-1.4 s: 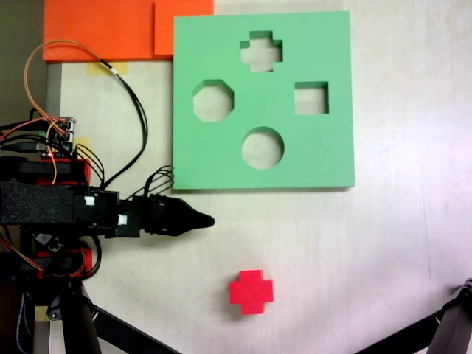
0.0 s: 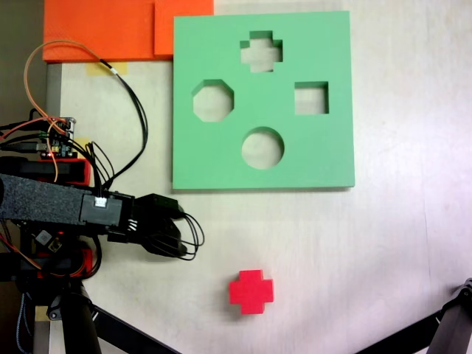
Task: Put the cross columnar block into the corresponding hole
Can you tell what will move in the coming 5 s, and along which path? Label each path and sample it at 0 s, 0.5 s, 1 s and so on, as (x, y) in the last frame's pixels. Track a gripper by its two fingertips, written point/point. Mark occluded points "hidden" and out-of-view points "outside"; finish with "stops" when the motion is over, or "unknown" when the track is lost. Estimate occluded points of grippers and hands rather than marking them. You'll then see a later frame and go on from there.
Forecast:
red cross-shaped block: (251, 292) (251, 292) (251, 292) (251, 292) (251, 287) (244, 280) (240, 214) (253, 119) (252, 74) (248, 62) (252, 53)
gripper: (170, 223)/(196, 223) (160, 224)/(213, 228) (182, 241)/(248, 258) (196, 248)/(261, 268) (211, 255)/(258, 271) (204, 253)/(250, 268) (197, 217)/(245, 216) (222, 127)/(257, 95) (222, 91)/(250, 51) (228, 73)/(252, 32) (240, 59)/(261, 17)

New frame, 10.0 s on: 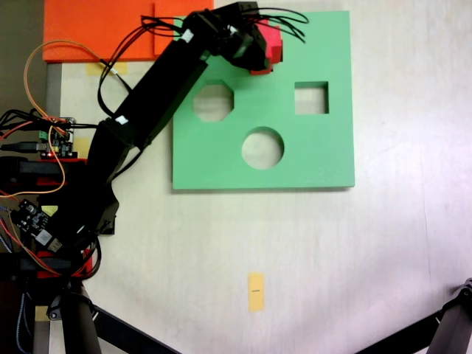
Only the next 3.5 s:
gripper: (242, 62)/(265, 20) (243, 59)/(265, 18) (241, 64)/(263, 23) (222, 83)/(257, 16) (209, 134)/(250, 89) (203, 202)/(234, 196) (175, 214)/(198, 210) (174, 214)/(197, 211)

